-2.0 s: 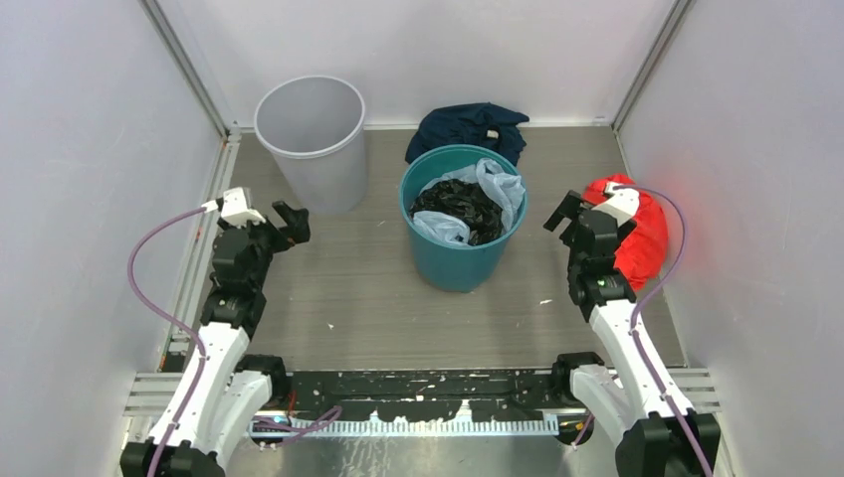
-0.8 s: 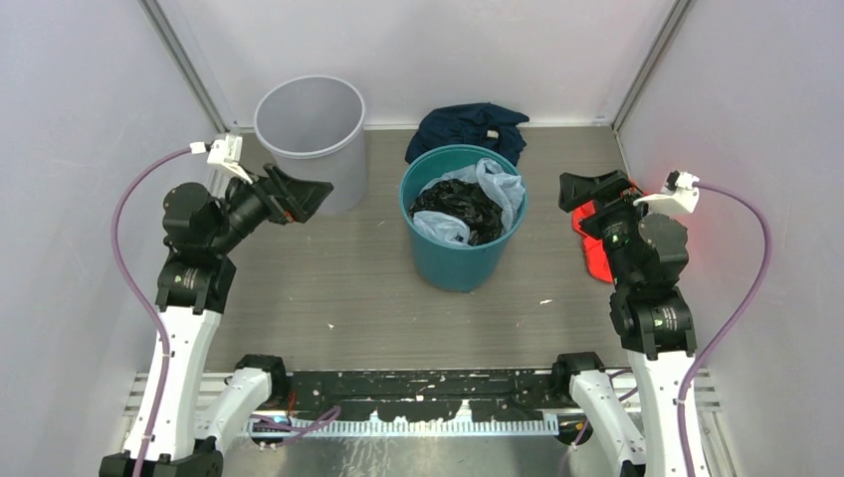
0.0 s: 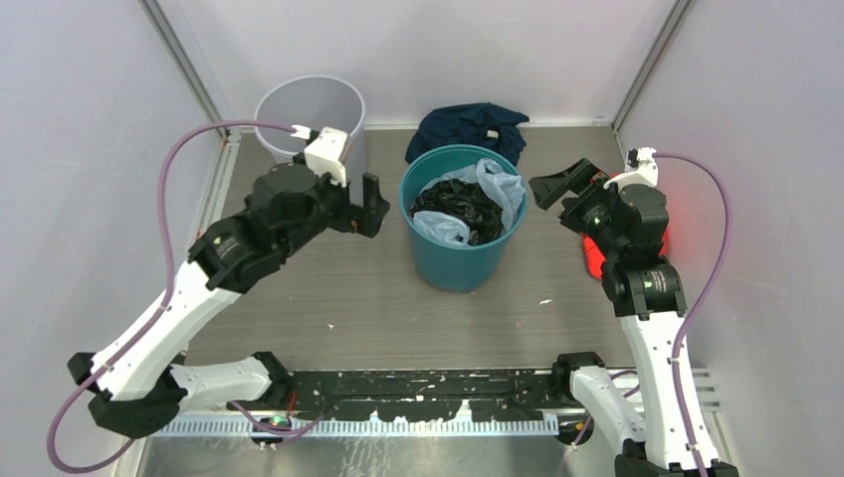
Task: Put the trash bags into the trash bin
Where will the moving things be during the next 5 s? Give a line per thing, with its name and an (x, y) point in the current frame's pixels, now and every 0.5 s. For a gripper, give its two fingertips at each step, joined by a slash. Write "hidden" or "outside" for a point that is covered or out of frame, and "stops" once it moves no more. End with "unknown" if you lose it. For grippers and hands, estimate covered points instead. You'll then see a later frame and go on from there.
robot's left gripper: (343, 188)/(387, 202) (324, 179)/(372, 187) (321, 176)/(366, 181) (342, 157)/(382, 163) (367, 167)/(399, 174) (374, 172)/(406, 181) (354, 172)/(390, 182) (334, 185)/(373, 194) (326, 194)/(365, 204) stops
robot's right gripper: (534, 180)/(564, 198) (532, 185)/(564, 203) (531, 191)/(563, 211) (531, 193)/(563, 214) (534, 193)/(567, 214) (536, 181)/(570, 203) (486, 183)/(518, 189) (447, 210)/(483, 205) (449, 210)/(484, 205) (455, 212)/(489, 205) (459, 216)/(490, 210)

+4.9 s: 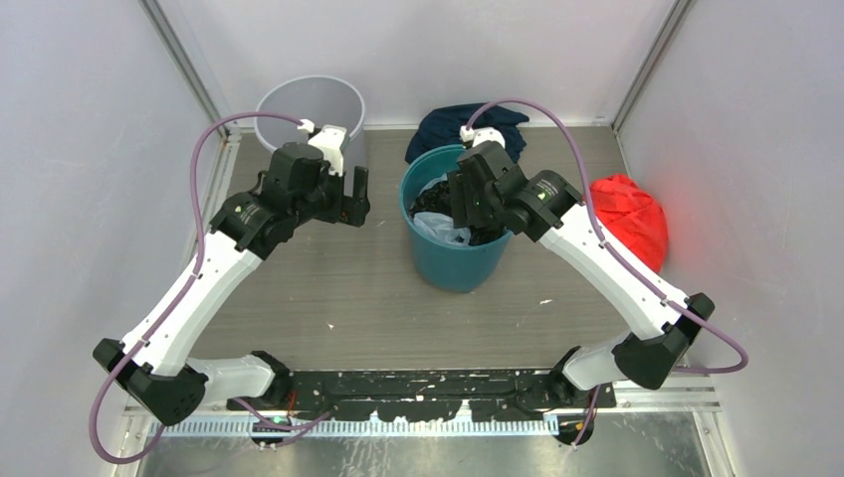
black trash bag: (459, 209) (460, 209) (461, 189) (462, 178) (462, 184) (462, 175) (459, 155) (456, 142) (483, 123) (556, 128) (603, 166)
light blue plastic bag: (475, 202) (473, 203) (464, 208) (460, 207) (461, 212) (468, 212) (474, 208) (480, 212) (477, 228) (476, 235) (476, 235)
teal bin: (463, 217) (463, 217) (463, 217) (463, 217) (463, 217) (463, 218) (461, 219) (458, 226) (458, 237) stops
robot's left gripper: (330, 196)/(369, 205) (332, 199)/(370, 208) (333, 200)/(371, 209) (359, 197)/(393, 208) (416, 184)/(442, 193) (450, 210)/(476, 224) (430, 210)/(459, 224) (418, 208)/(448, 222) (410, 208)/(442, 222) (409, 193)/(444, 208) (452, 199)/(481, 221)
robot's right gripper: (458, 215)/(489, 209) (469, 211)/(481, 208) (467, 174)/(472, 173) (462, 160)/(467, 159) (459, 168)/(463, 168) (461, 144)/(465, 144) (451, 116)/(454, 115) (463, 96)/(467, 96) (504, 75)/(508, 75) (585, 92)/(590, 93) (629, 126)/(634, 127)

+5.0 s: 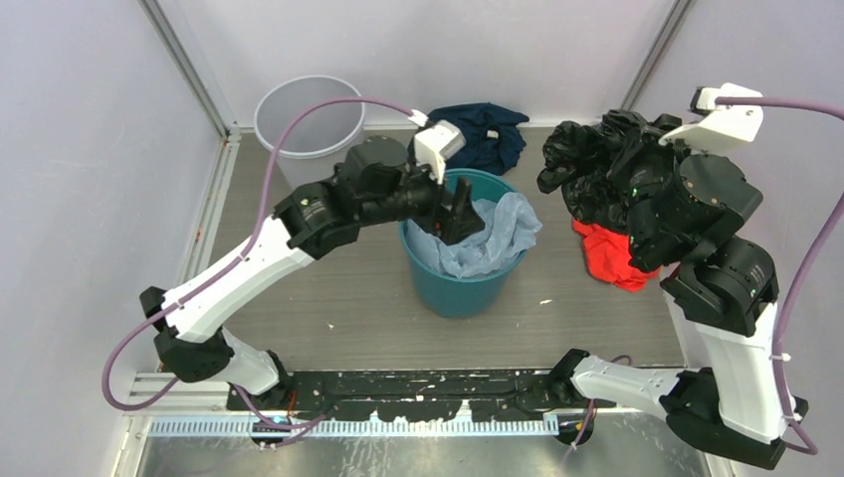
black trash bag: (607, 169) (603, 202) (585, 219) (584, 227) (585, 229) (587, 235) (602, 241) (643, 242) (681, 245) (713, 260) (704, 267)
light blue plastic bag: (476, 235) (475, 236) (473, 238) (473, 237) (473, 232) (474, 231) (472, 231) (496, 217) (529, 181) (556, 154) (564, 146)
teal bin: (462, 241) (464, 241) (467, 241) (466, 241) (464, 241) (464, 241) (464, 241) (489, 230) (527, 199) (551, 176) (558, 169)
robot's left gripper: (458, 203)/(486, 225) (480, 236)/(500, 255) (449, 214)/(464, 223) (438, 220)/(464, 236) (425, 178)/(466, 200) (383, 233)/(418, 257) (372, 283)/(406, 300) (415, 269)/(448, 282) (456, 244)/(491, 253) (480, 224)/(514, 230) (471, 220)/(503, 224)
robot's right gripper: (633, 128)/(638, 130) (620, 168)/(624, 169) (599, 183)/(603, 184) (591, 191)/(595, 191) (589, 193)/(593, 194) (596, 199)/(600, 200) (621, 206)/(625, 207) (669, 207)/(673, 209) (720, 214)/(723, 217) (781, 240)/(783, 242) (763, 243)/(765, 245)

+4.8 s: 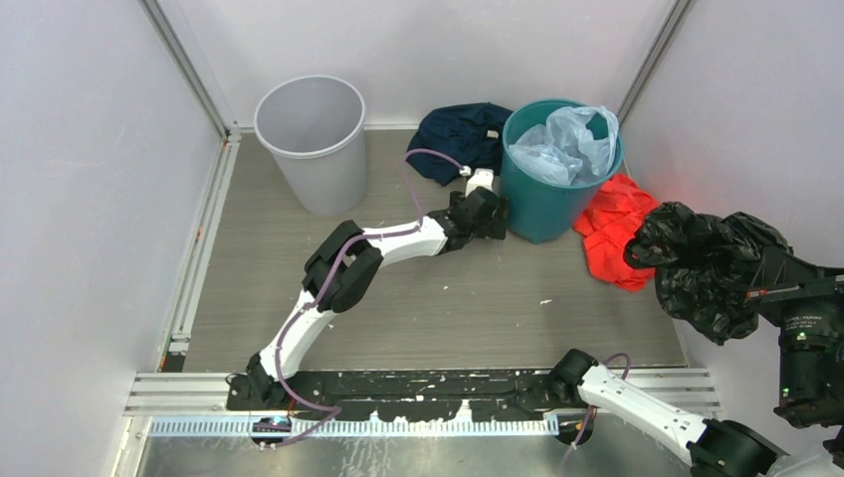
black trash bag: (711, 266) (691, 270) (687, 268) (671, 266) (665, 266) (659, 268) (643, 268) (614, 265) (596, 265) (591, 265) (587, 266)
light blue plastic bag: (564, 146) (564, 146) (564, 146) (572, 140) (578, 127) (582, 111) (583, 104) stops
teal bin: (558, 169) (558, 169) (558, 169) (565, 162) (571, 150) (574, 135) stops
robot's left gripper: (471, 221)/(503, 226) (462, 244)/(494, 249) (501, 234)/(534, 249) (515, 220)/(547, 238) (516, 194)/(550, 207) (513, 181)/(545, 192) (484, 187)/(514, 199) (465, 142)/(502, 161) (344, 116)/(384, 125) (341, 122)/(381, 133) (351, 137)/(363, 141)
robot's right gripper: (766, 242)/(768, 244) (736, 239)/(738, 241) (735, 238)/(738, 240) (725, 232)/(727, 234) (709, 232)/(711, 233) (695, 232)/(698, 233) (676, 232)/(678, 233) (636, 229)/(638, 230) (614, 227)/(616, 228) stops

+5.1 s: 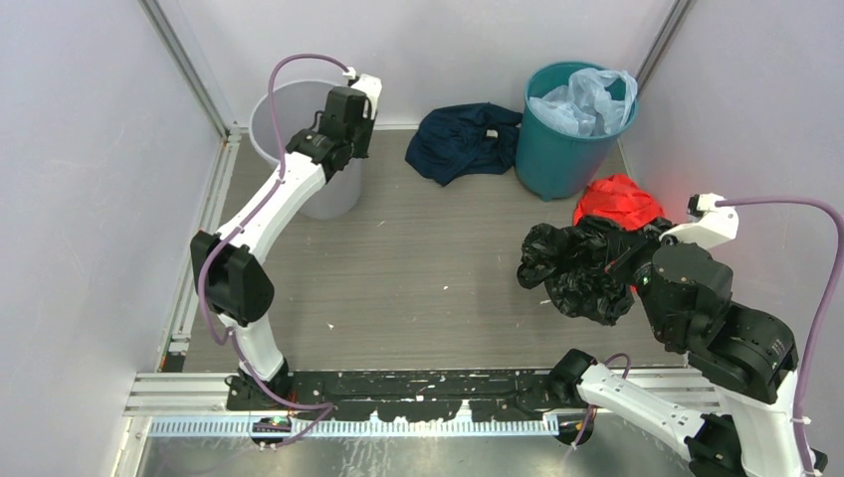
black trash bag: (585, 266) (583, 262) (588, 258) (588, 258) (586, 257) (584, 257) (579, 257) (572, 256) (572, 257) (574, 256) (581, 254)
light grey bin: (310, 148) (316, 166) (340, 171) (340, 173) (343, 174) (348, 174) (346, 174) (344, 174) (343, 172) (336, 177) (373, 187)
robot's left gripper: (354, 139)/(363, 142) (365, 152)/(372, 154) (411, 172)/(419, 176) (400, 167)/(427, 184) (334, 146)/(374, 163) (349, 159)/(386, 177) (345, 153)/(383, 171) (345, 156)/(382, 175) (360, 172)/(386, 187) (377, 183)/(379, 184) (409, 190)/(411, 191)
robot's right gripper: (608, 230)/(610, 231) (607, 227)/(609, 227) (609, 223)/(611, 224) (610, 223)/(611, 223) (607, 222)/(609, 222) (602, 222)/(604, 223) (598, 222)/(600, 223) (590, 221)/(592, 222) (588, 222)/(590, 223) (591, 222)/(593, 223) (600, 218)/(601, 218)

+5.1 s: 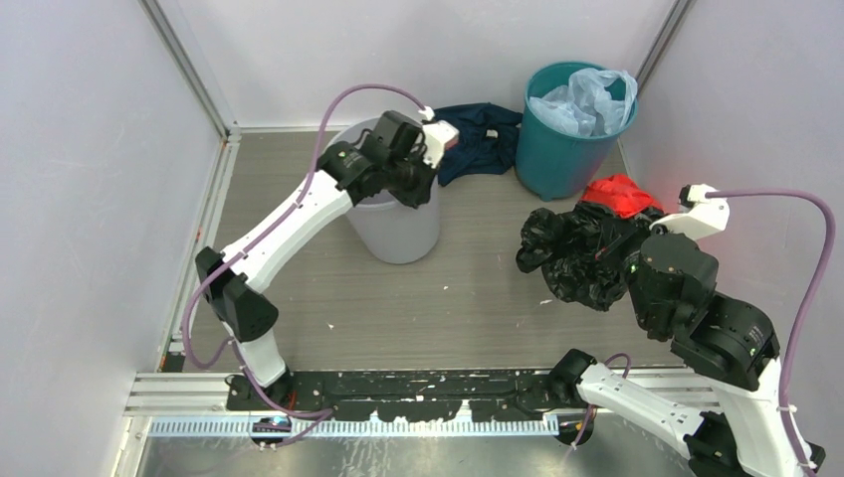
black trash bag: (583, 253) (592, 254) (595, 241) (591, 215) (545, 188) (529, 181) (528, 181) (534, 186) (534, 191) (537, 187) (531, 175)
light grey bin: (388, 190) (417, 196) stops
robot's left gripper: (426, 197)/(428, 198) (457, 209)/(466, 218) (460, 196)/(479, 216) (459, 199)/(481, 226) (450, 205)/(472, 228) (437, 195)/(460, 214) (444, 187)/(463, 203) (458, 190)/(466, 197) (449, 191)/(457, 198) (440, 193)/(443, 196) (436, 196)/(450, 209)
robot's right gripper: (602, 217)/(604, 218) (613, 219)/(615, 220) (629, 212)/(631, 213) (625, 181)/(626, 182) (591, 154)/(592, 155) (580, 147)/(581, 147) (578, 145)/(578, 145) (575, 151)/(576, 152) (587, 158)/(587, 159) (588, 154)/(588, 154) (585, 142)/(586, 143)

